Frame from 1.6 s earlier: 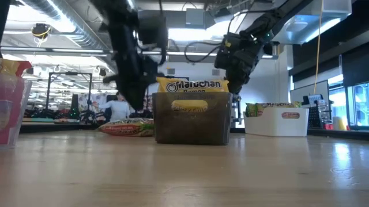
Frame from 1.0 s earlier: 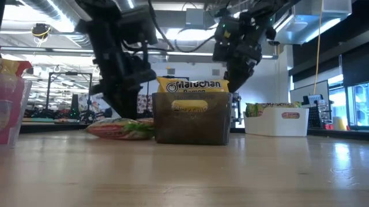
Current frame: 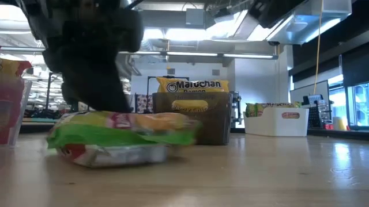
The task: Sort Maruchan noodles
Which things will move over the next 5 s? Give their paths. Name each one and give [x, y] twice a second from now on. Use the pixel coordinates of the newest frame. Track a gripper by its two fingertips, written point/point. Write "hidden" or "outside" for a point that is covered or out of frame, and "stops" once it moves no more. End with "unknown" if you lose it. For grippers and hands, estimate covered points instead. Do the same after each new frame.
lime chili shrimp ramen packet: [122, 139] [179, 146] [235, 154] [291, 161] [286, 159] [291, 158] [308, 155] [308, 155] [309, 155] [314, 154] [327, 147]
robot's left gripper: [113, 130]/[115, 126] [230, 134]/[240, 129] [224, 29]/[238, 5] [164, 166]/[172, 170] [207, 136]/[215, 137] [164, 140]/[174, 136] [195, 161]/[204, 165] [264, 34]/[289, 11] outside [348, 187]/outside [319, 180]/[348, 187]
robot's right gripper: [262, 24]/[262, 24] outside outside outside outside outside/[328, 122] outside [315, 64]/[291, 86] [295, 96]/[284, 126] [316, 119]/[302, 162] [339, 88]/[318, 158]

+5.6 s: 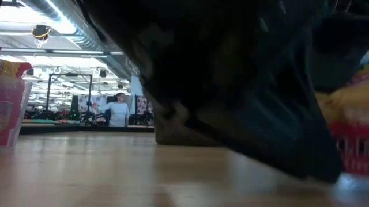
lime chili shrimp ramen packet: [349, 124] [332, 61] [304, 57] [280, 73] [283, 104] [284, 113] stops
robot's left gripper: [316, 176]/[346, 183] [248, 90]/[271, 74] [295, 116]/[322, 101] [243, 60]/[249, 47] [242, 68]/[248, 58] [242, 68]/[248, 58] [244, 32]/[249, 19] outside [168, 28]/[168, 28] [131, 39]/[131, 39] [107, 36]/[107, 36]
robot's right gripper: [323, 93]/[314, 118] [328, 39]/[318, 58] [288, 45]/[286, 47] [273, 76]/[271, 75] [282, 109]/[280, 109] [285, 117]/[282, 117] [283, 89]/[282, 90] [265, 61]/[265, 62] [264, 43]/[264, 43] [267, 28]/[267, 28] [275, 21]/[275, 22]

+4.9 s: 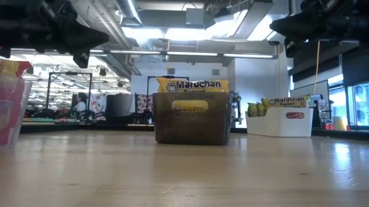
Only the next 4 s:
robot's left gripper: [111, 37]/[111, 37] [98, 38]/[98, 38] [95, 40]/[95, 40] [95, 49]/[95, 49] stops
robot's right gripper: [273, 20]/[272, 21] [283, 28]/[283, 28] [281, 46]/[281, 47] [291, 48]/[291, 48] stops

